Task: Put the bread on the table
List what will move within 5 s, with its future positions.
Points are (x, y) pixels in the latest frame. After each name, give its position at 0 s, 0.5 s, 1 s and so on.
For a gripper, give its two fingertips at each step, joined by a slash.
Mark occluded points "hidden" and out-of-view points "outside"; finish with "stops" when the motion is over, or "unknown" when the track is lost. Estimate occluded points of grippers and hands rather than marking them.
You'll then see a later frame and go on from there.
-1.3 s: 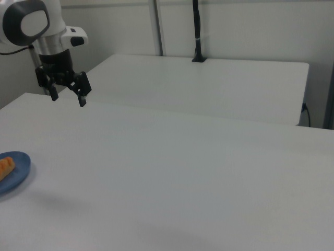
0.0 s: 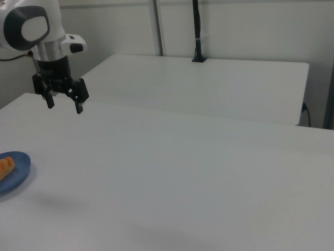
golden bread roll: (3, 169) (3, 169) (3, 169) (3, 169) (3, 169) (3, 169) (3, 169) (4, 169) (5, 166) (24, 151) (64, 125)
gripper: (80, 113)/(54, 108) (54, 125)/(26, 122) (20, 136)/outside (4, 143)/outside (2, 152)/outside (5, 165)/outside (9, 172)/outside (4, 176)/outside (3, 174)/outside (13, 153)/(7, 152) (59, 122)/(53, 121)

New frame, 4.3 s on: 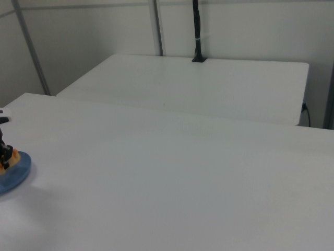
golden bread roll: (7, 162) (47, 136) (87, 111) (117, 117) (127, 123) (129, 129) (131, 135) stops
gripper: (7, 166)/(1, 165) (37, 135)/(31, 133) (90, 114)/(83, 114) (124, 121)/(118, 121) (134, 133)/(127, 133) (138, 139)/(127, 139) (143, 136)/(122, 137) (139, 118)/(118, 116) (105, 106)/(85, 100) (62, 112)/(43, 103) (70, 107)/(48, 99)

